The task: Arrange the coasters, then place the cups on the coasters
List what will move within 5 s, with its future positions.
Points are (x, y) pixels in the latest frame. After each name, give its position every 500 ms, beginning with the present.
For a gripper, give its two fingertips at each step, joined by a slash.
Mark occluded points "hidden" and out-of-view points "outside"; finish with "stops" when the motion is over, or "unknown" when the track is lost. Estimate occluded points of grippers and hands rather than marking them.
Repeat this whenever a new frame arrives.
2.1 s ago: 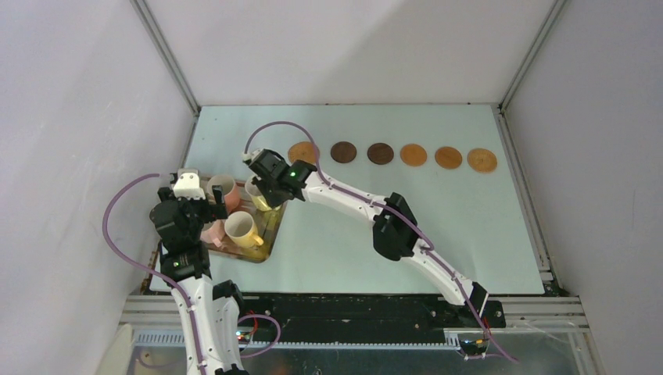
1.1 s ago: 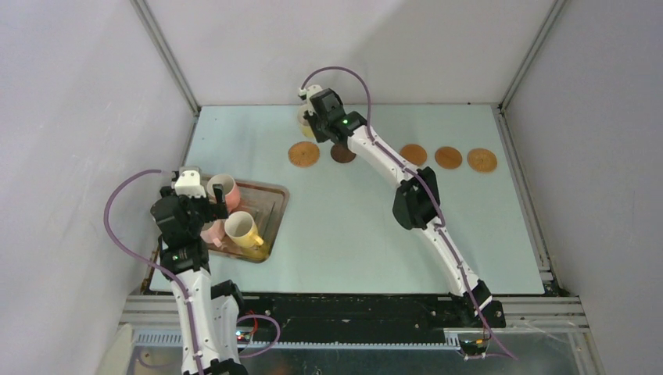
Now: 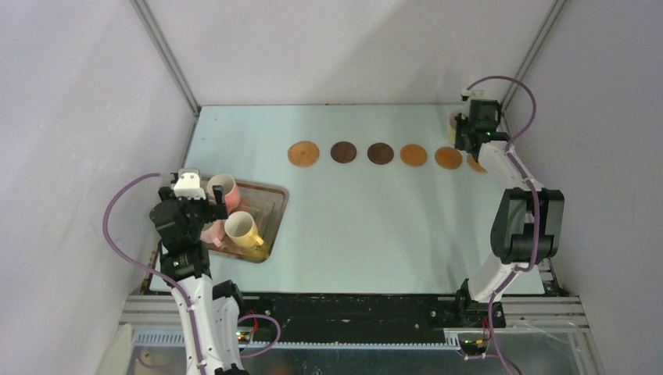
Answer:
pale yellow-green mug: (460, 127) (475, 137) (487, 143) (490, 144) (486, 147) (487, 147) (490, 147) (490, 147) (489, 146) (489, 146) hidden
right gripper: (459, 126)/(464, 125) (475, 132)/(480, 133) (488, 138)/(493, 139) (491, 137)/(496, 139) (488, 140)/(493, 142) (489, 140)/(495, 142) (492, 140)/(497, 142) (490, 136)/(500, 139) (487, 128)/(506, 133) (479, 120)/(510, 126) (412, 149)/(431, 142)

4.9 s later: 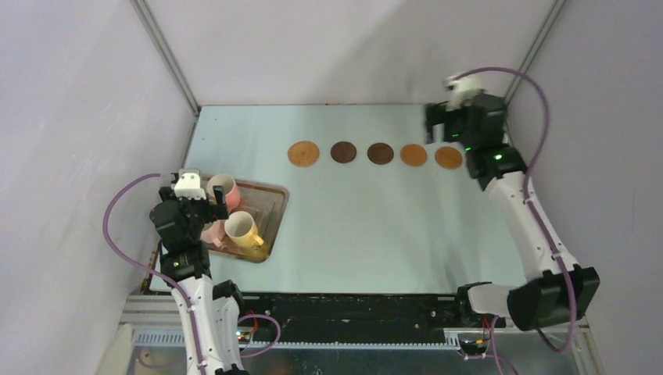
yellow mug: (243, 230) (243, 230) (243, 230) (243, 230) (245, 225) (313, 178) (406, 119) (445, 131) (458, 142) (461, 145) (455, 145)
right gripper: (429, 141)/(453, 137) (325, 189)/(319, 170) (271, 238)/(250, 211) (254, 244)/(233, 217) (250, 225)/(243, 215) (317, 179)/(316, 173) (410, 125)/(414, 120) (441, 130)/(447, 128) (453, 137)/(459, 137) (455, 139)/(462, 139) (450, 139)/(456, 139)

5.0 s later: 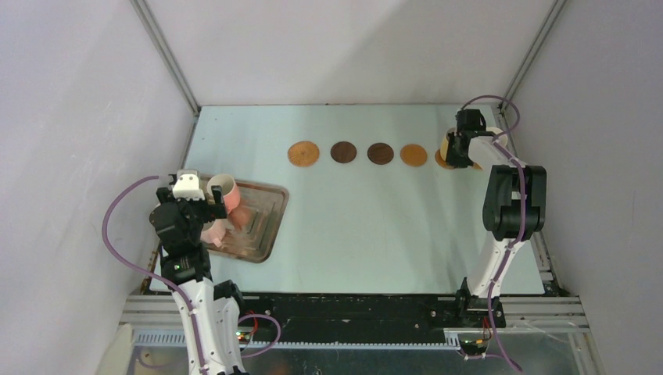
left gripper: (217, 186)/(164, 190) (217, 186)/(164, 190) (217, 186)/(164, 190) (217, 186)/(164, 190) (217, 186)/(164, 190) (217, 186)/(164, 190) (216, 185)/(164, 188) (217, 181)/(168, 182) (227, 181)/(189, 177) (233, 175)/(205, 174) (230, 171)/(204, 171)
right gripper: (450, 139)/(456, 139) (448, 139)/(455, 139) (446, 136)/(457, 136) (440, 132)/(463, 133) (435, 128)/(466, 129) (412, 136)/(430, 126) (365, 170)/(355, 140) (345, 200)/(326, 172) (349, 194)/(332, 164) stops

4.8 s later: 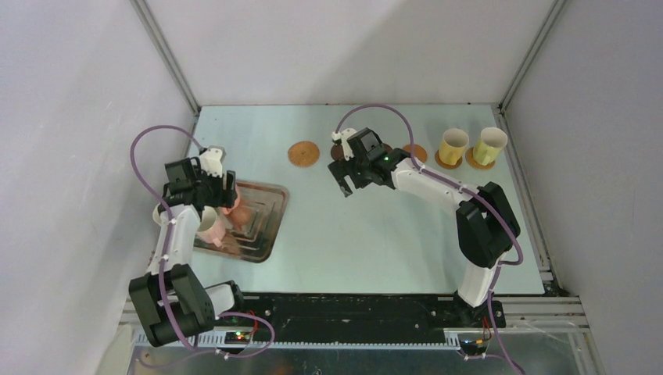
salmon pink mug: (224, 193) (224, 193) (224, 193) (224, 193) (226, 192) (228, 187) (252, 185) (277, 183) (321, 157) (388, 147) (415, 144)
left gripper: (231, 172)/(205, 172) (229, 169)/(203, 170) (227, 171)/(206, 173) (229, 176)/(212, 176) (227, 174)/(216, 176) (222, 178)/(216, 179) (246, 178)/(240, 178) (271, 178)/(266, 176) (314, 153)/(309, 149) (384, 141)/(380, 137) (412, 140)/(408, 136)
right gripper: (348, 195)/(330, 165) (350, 193)/(333, 163) (350, 193)/(334, 163) (351, 192)/(335, 161) (351, 192)/(336, 161) (352, 192)/(337, 161) (372, 173)/(367, 142) (394, 154)/(400, 122) (412, 143)/(424, 109) (459, 134)/(477, 102) (472, 132)/(494, 100)

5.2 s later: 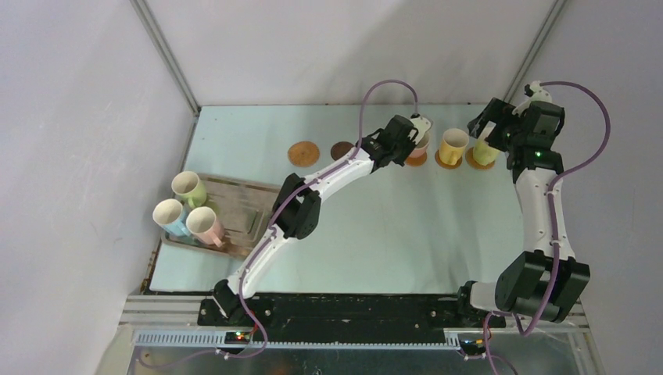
left gripper: (414, 140)/(410, 136) (415, 141)/(411, 137) (416, 140)/(412, 136) (416, 139)/(412, 135) (419, 137)/(415, 133) (420, 137)/(415, 132) (428, 136)/(412, 125) (396, 126)/(367, 111) (299, 133)/(259, 124) (236, 188)/(197, 186) (205, 193)/(167, 200)
right gripper: (470, 133)/(493, 101) (463, 134)/(486, 102) (462, 134)/(486, 102) (462, 134)/(485, 102) (461, 134)/(485, 102) (461, 134)/(485, 102) (460, 134)/(484, 102) (453, 134)/(477, 102) (424, 142)/(442, 110) (364, 172)/(366, 139) (296, 212)/(285, 184)

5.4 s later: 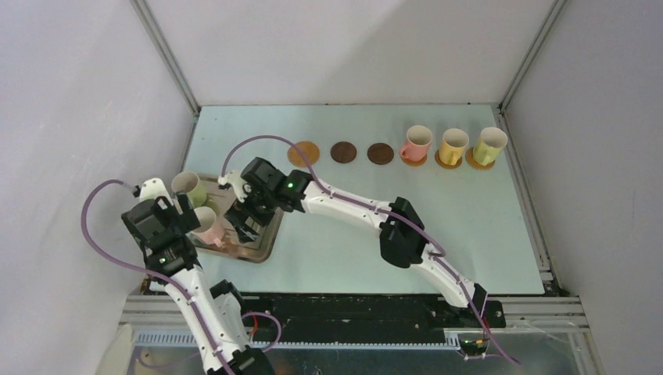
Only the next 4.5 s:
light pink mug: (206, 226) (206, 226) (207, 225) (209, 226) (221, 224) (293, 167) (383, 126) (392, 124) (387, 132) (382, 136)
left gripper: (182, 196)/(145, 210) (177, 193)/(126, 216) (175, 193)/(119, 219) (174, 193)/(118, 219) (174, 193)/(118, 220) (177, 194)/(120, 219) stops
right gripper: (249, 240)/(227, 215) (233, 252)/(210, 228) (225, 248)/(203, 229) (215, 230)/(206, 221) (223, 219)/(219, 214) (299, 163)/(298, 158) (386, 123)/(390, 118) (394, 120)/(399, 117) (387, 126)/(392, 123) (381, 128)/(386, 126)

